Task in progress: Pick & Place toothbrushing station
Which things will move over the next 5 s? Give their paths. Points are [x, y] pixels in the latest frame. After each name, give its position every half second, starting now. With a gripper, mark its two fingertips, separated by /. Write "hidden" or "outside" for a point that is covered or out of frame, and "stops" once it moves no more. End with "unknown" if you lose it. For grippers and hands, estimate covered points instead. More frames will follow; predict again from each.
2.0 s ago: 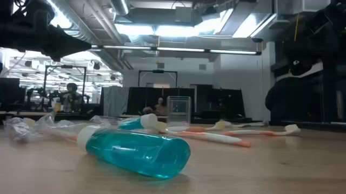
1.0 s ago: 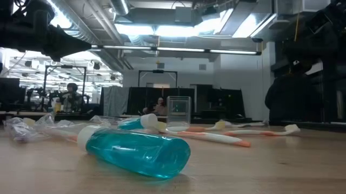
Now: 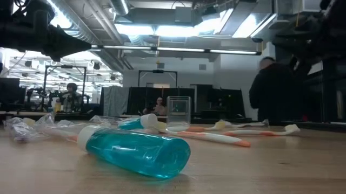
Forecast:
robot's left gripper: [92, 47]/[92, 47] [92, 47]/[92, 47] [92, 47]/[92, 47] [92, 47]/[92, 47] [92, 47]/[92, 47] [92, 47]/[92, 47] [92, 47]/[92, 47] [92, 47]/[92, 47] [92, 43]/[92, 43] outside outside
robot's right gripper: [274, 36]/[272, 43] [267, 46]/[267, 51] [267, 49]/[267, 55] [292, 49]/[287, 55] [321, 17]/[310, 26] outside outside outside/[268, 2] [257, 4]/[259, 10] outside/[216, 7] outside/[201, 7]

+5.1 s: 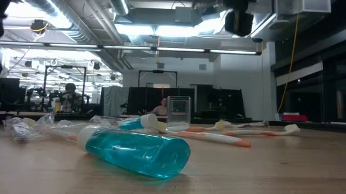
blue mouthwash bottle with white cap: [137, 122] [137, 122] [137, 122] [137, 122] [137, 122] [137, 122] [137, 122] [122, 123] [107, 124] [98, 124] [98, 124]
robot's left gripper: outside [92, 38]/[93, 38] [78, 86]/[78, 85] [110, 81]/[110, 80] [161, 28]/[161, 28] [156, 26]/[156, 26] [142, 63]/[142, 63] [133, 120]/[132, 120] [127, 114]/[113, 117] [102, 102]/[92, 95] [102, 116]/[94, 118]

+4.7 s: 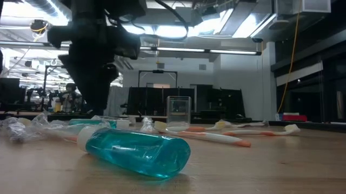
blue mouthwash bottle with white cap: [98, 124] [98, 124] [101, 124] [121, 94] [156, 3] hidden hidden hidden hidden hidden hidden
robot's left gripper: [102, 108]/[92, 105] [99, 123]/[91, 127] [92, 134]/[87, 139] [113, 109]/[114, 112] outside outside outside outside outside stops

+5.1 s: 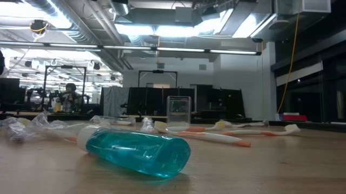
blue mouthwash bottle with white cap: hidden hidden hidden hidden hidden [124, 23] [150, 40] [176, 58] [191, 68] [188, 74] [183, 79]
robot's left gripper: outside outside outside outside outside [145, 21]/[143, 12] [118, 16]/[117, 9] [111, 16]/[111, 5] [98, 12]/outside [104, 14]/[105, 0] [103, 12]/outside
robot's right gripper: outside outside outside outside outside outside outside [192, 40]/[193, 44] [191, 53]/[191, 56] [187, 61]/[188, 63] [182, 67]/[183, 69]

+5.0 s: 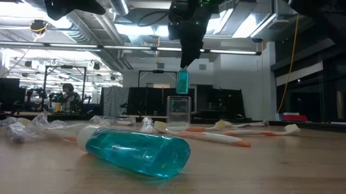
blue mouthwash bottle with white cap: [183, 79] [181, 88] [177, 98] [182, 107] [180, 108] [178, 109] stops
robot's right gripper: [182, 67]/[183, 69] [180, 78]/[181, 80] [175, 86]/[176, 88] [180, 96]/[181, 98] [177, 97]/[178, 99] stops

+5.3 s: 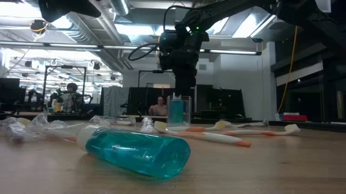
blue mouthwash bottle with white cap: [136, 151] [136, 151] [136, 151] [136, 151] [136, 151] [136, 151] [136, 151] [138, 152] [141, 153] [141, 153] [183, 151]
plastic-wrapped orange toothbrush: [52, 131] [52, 131] [52, 131] [52, 131] [52, 131] [52, 131] [52, 131] [52, 131] [52, 131] [52, 131] [68, 129]
robot's left gripper: [99, 15]/[100, 0] [99, 15]/[100, 2] [97, 25]/[99, 14] [94, 34]/[89, 22] [82, 33]/[59, 8] [94, 103]/[68, 99] [99, 118]/[76, 118] [100, 111]/[114, 84] [70, 111]/[100, 75] [90, 171]/[125, 145] [183, 135]/[204, 119]
robot's right gripper: [177, 95]/[179, 99] [178, 94]/[180, 97] [191, 57]/[192, 63] [251, 23]/[245, 40] outside outside outside outside outside outside outside

